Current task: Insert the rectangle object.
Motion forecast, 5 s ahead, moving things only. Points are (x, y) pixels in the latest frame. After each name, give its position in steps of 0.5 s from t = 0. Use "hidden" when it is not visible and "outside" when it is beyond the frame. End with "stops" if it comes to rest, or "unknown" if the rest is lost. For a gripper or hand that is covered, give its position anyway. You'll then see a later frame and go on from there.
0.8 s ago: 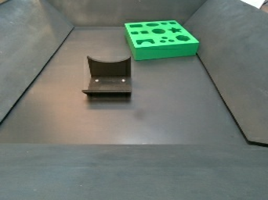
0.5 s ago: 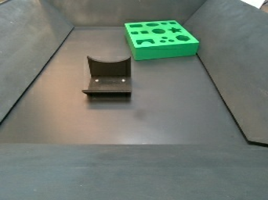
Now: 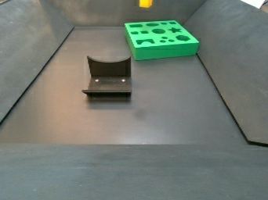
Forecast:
yellow rectangular peg: (146, 1) (146, 2) (143, 3) (141, 4) (138, 6) (137, 9) (135, 9) (136, 10) (136, 10) (134, 12) (134, 15)

